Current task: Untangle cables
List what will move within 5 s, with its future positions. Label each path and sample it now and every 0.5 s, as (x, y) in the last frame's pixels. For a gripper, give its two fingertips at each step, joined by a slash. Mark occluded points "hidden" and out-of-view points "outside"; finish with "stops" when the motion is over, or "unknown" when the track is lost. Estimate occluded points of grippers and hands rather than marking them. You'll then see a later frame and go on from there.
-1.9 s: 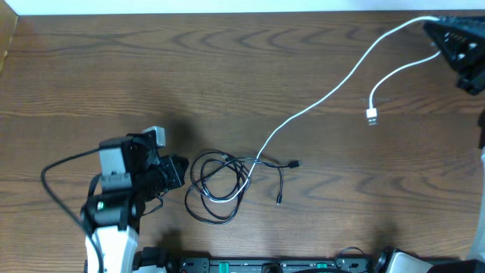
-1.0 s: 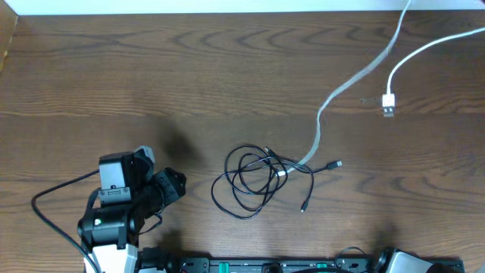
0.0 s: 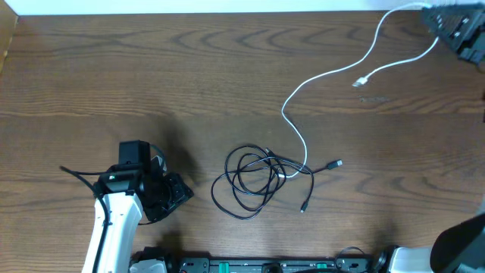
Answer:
white USB cable: (353, 80) (344, 94) (341, 120) (349, 123) (339, 122) (337, 122) (337, 122) (337, 122) (337, 121) stops
robot's right gripper: (419, 18)/(419, 18) (400, 41)/(400, 41) (407, 88)/(407, 88) (418, 89)/(440, 100) (366, 81)/(398, 83) (305, 100)/(332, 93) (290, 122)/(315, 111) (288, 127)/(304, 120) (285, 127)/(300, 121) (288, 125)/(294, 123) (298, 96)/(298, 96)

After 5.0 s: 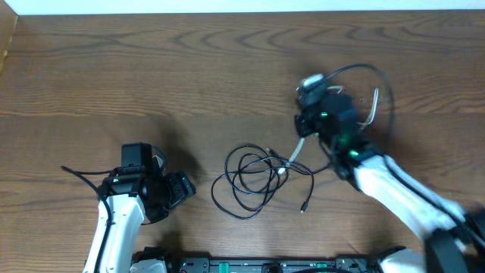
white USB cable: (336, 118) (362, 116) (389, 116) (400, 106) (398, 100) (403, 99) (411, 98) (427, 98) hidden (428, 99) (428, 99)
robot's left gripper: (169, 205)/(194, 188) (169, 205)/(194, 188) (169, 205)/(194, 188) (169, 205)/(194, 188) (169, 205)/(194, 188) (169, 205)/(194, 188) (169, 205)/(194, 188) (169, 205)/(194, 188) (169, 205)/(194, 188) (181, 196)/(182, 195) (169, 207)/(194, 184)
robot's right gripper: (298, 96)/(298, 96) (351, 67)/(351, 67) (433, 66)/(433, 66) (442, 91)/(459, 106) (396, 87)/(421, 107) (365, 99)/(394, 111) (412, 94)/(412, 94) (420, 97)/(441, 122) (407, 77)/(439, 98) (327, 124)/(331, 125) (284, 146)/(295, 145)

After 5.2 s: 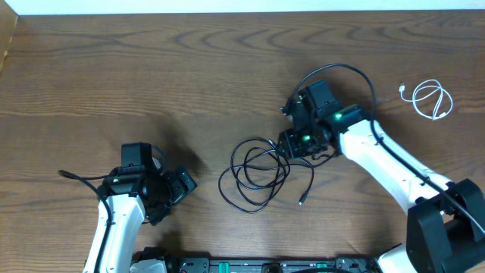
robot's left gripper: (169, 207)/(194, 184) (169, 207)/(194, 184) (169, 207)/(194, 184) (164, 204)/(191, 181) (145, 202)/(173, 180) (180, 180)/(187, 174) (200, 180)/(207, 175) (215, 179)/(222, 174) (219, 182)/(226, 177) stops
robot's right gripper: (276, 151)/(289, 148) (271, 153)/(286, 149) (270, 153)/(287, 148) (270, 148)/(289, 143) (271, 151)/(290, 147) (280, 149)/(282, 149) (278, 151)/(292, 150) (274, 167)/(290, 169) (271, 159)/(283, 161) (265, 165)/(273, 166) (262, 163)/(269, 164)

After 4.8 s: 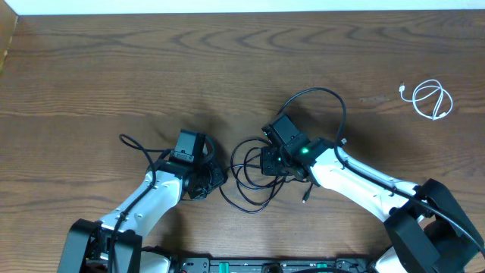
robot's left gripper: (218, 182)/(226, 177) (217, 181)/(224, 176) (208, 180)/(235, 164) (208, 180)/(235, 164) (208, 180)/(235, 164) (208, 180)/(235, 164) (208, 180)/(235, 164) (208, 180)/(235, 164) (208, 180)/(235, 164) (209, 175)/(235, 159) (229, 166)/(230, 165)
robot's right gripper: (262, 164)/(269, 164) (264, 167)/(268, 168) (260, 169)/(260, 169) stops

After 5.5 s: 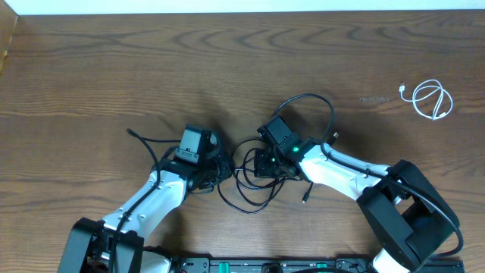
robot's left gripper: (232, 168)/(233, 168) (230, 169)/(232, 168) (212, 180)/(213, 179) (218, 173)/(226, 168) (220, 163)/(229, 158) (223, 162)/(234, 157) (226, 161)/(231, 160) (227, 161)/(228, 161) (215, 167)/(225, 162) (219, 185)/(229, 179) (223, 190)/(234, 185)
robot's right gripper: (258, 169)/(258, 169) (257, 170)/(257, 170) (250, 167)/(256, 166) (244, 167)/(256, 163) (246, 162)/(257, 160) (246, 162)/(257, 159) (247, 161)/(258, 158) (241, 162)/(258, 156) (235, 160)/(249, 154) (230, 154)/(245, 150) (220, 146)/(235, 143)

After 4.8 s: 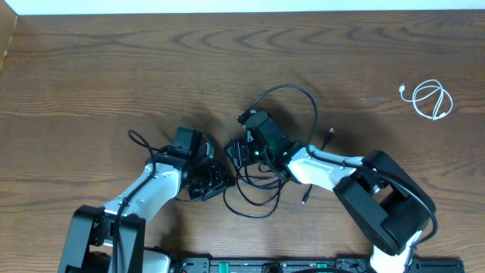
robot's left gripper: (224, 190)/(234, 184) (214, 187)/(241, 174) (214, 187)/(241, 174) (214, 187)/(241, 174) (214, 187)/(241, 174) (214, 187)/(241, 174) (214, 187)/(241, 174) (214, 187)/(241, 174) (208, 180)/(221, 173) (211, 183)/(219, 179) (221, 188)/(229, 183)
robot's right gripper: (225, 150)/(239, 147) (222, 144)/(236, 141) (223, 143)/(235, 141) (223, 143)/(235, 141) (223, 143)/(235, 141) (222, 143)/(235, 141) (222, 143)/(235, 141) (222, 144)/(236, 141) (221, 143)/(235, 140) (218, 152)/(228, 149) (225, 155)/(225, 155)

